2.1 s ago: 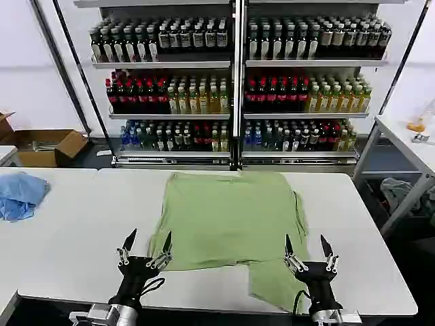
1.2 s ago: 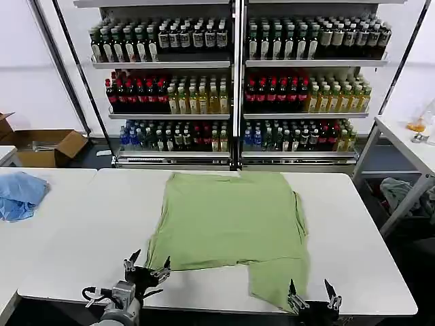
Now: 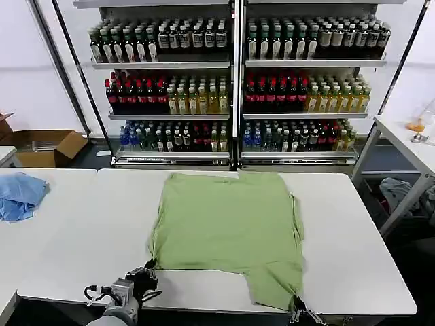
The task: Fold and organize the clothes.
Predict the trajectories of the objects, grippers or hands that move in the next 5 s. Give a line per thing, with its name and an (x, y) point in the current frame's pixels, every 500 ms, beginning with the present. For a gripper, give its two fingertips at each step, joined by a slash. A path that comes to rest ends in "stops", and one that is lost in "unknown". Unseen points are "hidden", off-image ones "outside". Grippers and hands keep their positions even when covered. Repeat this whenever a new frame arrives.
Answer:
light green shirt: (233, 228) (237, 232) (238, 232) (239, 232) (240, 233) (240, 234) (240, 230) (239, 227) (236, 217) stops
robot's left gripper: (155, 262)/(156, 262) (153, 251)/(153, 251) (153, 238)/(153, 238) (160, 236)/(161, 236) (161, 242)/(161, 242) (164, 246)/(164, 246) (167, 247)/(168, 247) (159, 236)/(160, 236) (159, 229)/(160, 229) (164, 225)/(164, 225) (153, 223)/(176, 226)
robot's right gripper: (295, 295)/(295, 295) (315, 279)/(315, 279) (322, 255)/(322, 255) (297, 263)/(324, 262) (285, 301)/(312, 299) (288, 309)/(288, 309) (288, 302)/(288, 302) (312, 265)/(312, 265) (314, 238)/(314, 238) (306, 223)/(306, 223) (283, 228)/(305, 222)

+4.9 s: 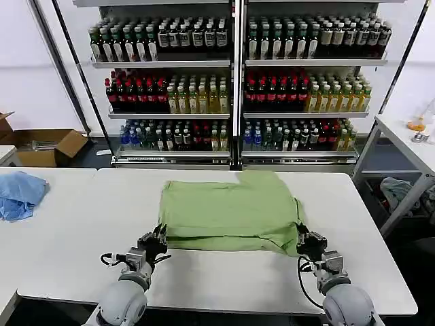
light green shirt: (235, 215) (234, 215) (234, 215) (234, 215) (235, 218) (237, 230) (242, 245) stops
robot's left gripper: (153, 223)/(176, 226) (149, 225)/(171, 228) (163, 230)/(164, 230) (165, 235)/(166, 235) (165, 237)/(165, 237) (161, 246)/(161, 246) (150, 260)/(175, 266) (145, 252)/(170, 258) (149, 222)/(171, 227) (159, 202)/(180, 205) (163, 200)/(182, 203)
robot's right gripper: (284, 228)/(306, 222) (286, 229)/(309, 224) (298, 242)/(304, 242) (297, 249)/(297, 249) (302, 252)/(302, 252) (310, 266)/(310, 266) (305, 284)/(331, 278) (312, 258)/(339, 254) (298, 224)/(322, 222) (282, 201)/(303, 199) (272, 194)/(290, 193)

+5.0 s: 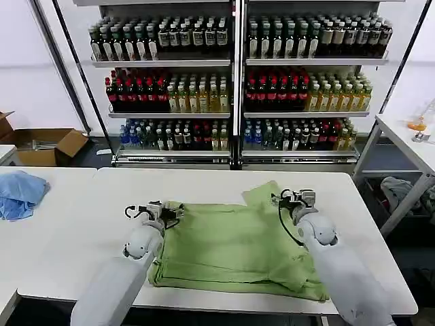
robot's left gripper: (162, 200)/(182, 203) (174, 204)/(175, 204) (174, 206)/(175, 206) (171, 202)/(172, 202) (167, 202)/(168, 202) (162, 211)/(162, 211) (165, 217)/(166, 217) stops
robot's right gripper: (272, 194)/(291, 193) (279, 195)/(279, 195) (279, 199)/(279, 199) (279, 194)/(279, 194) (289, 191)/(289, 191) (304, 206)/(304, 206) (288, 206)/(310, 208) (286, 203)/(286, 203) (279, 203)/(279, 203) (278, 201)/(278, 201) (289, 198)/(289, 198)

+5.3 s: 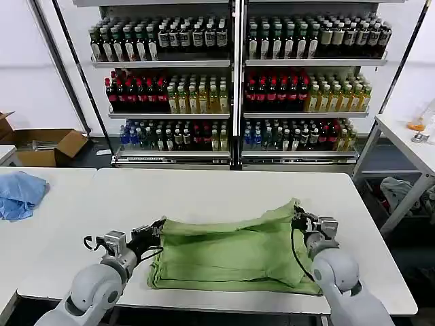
light green shirt: (241, 253) (240, 257) (239, 261) (239, 261) (239, 261) (239, 261) (236, 260) (207, 257) (188, 251) (191, 250) (202, 253)
robot's left gripper: (164, 219)/(165, 219) (164, 225)/(164, 226) (153, 233)/(175, 238) (147, 232)/(171, 236) (148, 242)/(173, 242) (160, 248)/(162, 248) (160, 253)/(161, 253) (137, 244)/(138, 244) (97, 221)/(98, 220) (156, 210)/(157, 210) (204, 223)/(220, 215)
robot's right gripper: (296, 208)/(296, 208) (308, 233)/(308, 233) (295, 244)/(319, 245) (300, 248)/(325, 247) (304, 249)/(331, 249) (306, 247)/(332, 247) (307, 245)/(333, 245) stops

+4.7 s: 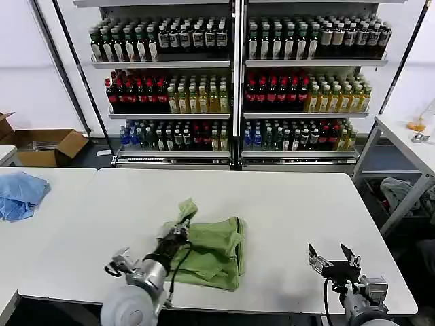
light green shirt: (198, 251) (205, 253) (205, 253) (205, 253) (205, 253) (207, 253) (206, 251) (202, 242) (198, 232) (194, 222) (207, 221)
robot's left gripper: (182, 212)/(183, 212) (217, 226)/(234, 219) (217, 231)/(234, 225) (163, 235)/(182, 229) (162, 242)/(182, 237) (176, 241)/(177, 240) (177, 239)/(178, 238) (147, 219)/(148, 218) (121, 187)/(122, 186) (201, 211)/(202, 211) (248, 205)/(269, 208)

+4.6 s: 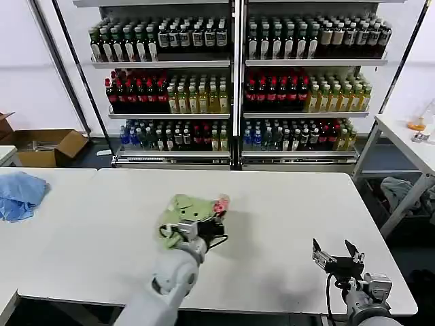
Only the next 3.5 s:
light green shirt: (193, 220) (210, 221) (228, 223) (238, 223) (239, 222) (240, 220) stops
robot's left gripper: (216, 211)/(217, 211) (255, 204)/(277, 207) (242, 187)/(264, 188) (157, 197)/(181, 193) (133, 214)/(157, 209) (126, 221)/(152, 216) (133, 226)/(159, 222) (140, 226)/(166, 224)
robot's right gripper: (315, 240)/(342, 241) (315, 237)/(342, 238) (305, 229)/(330, 231) (271, 223)/(292, 227) (269, 224)/(269, 224) (269, 216)/(270, 216) (269, 205)/(291, 203) (285, 215)/(310, 213)

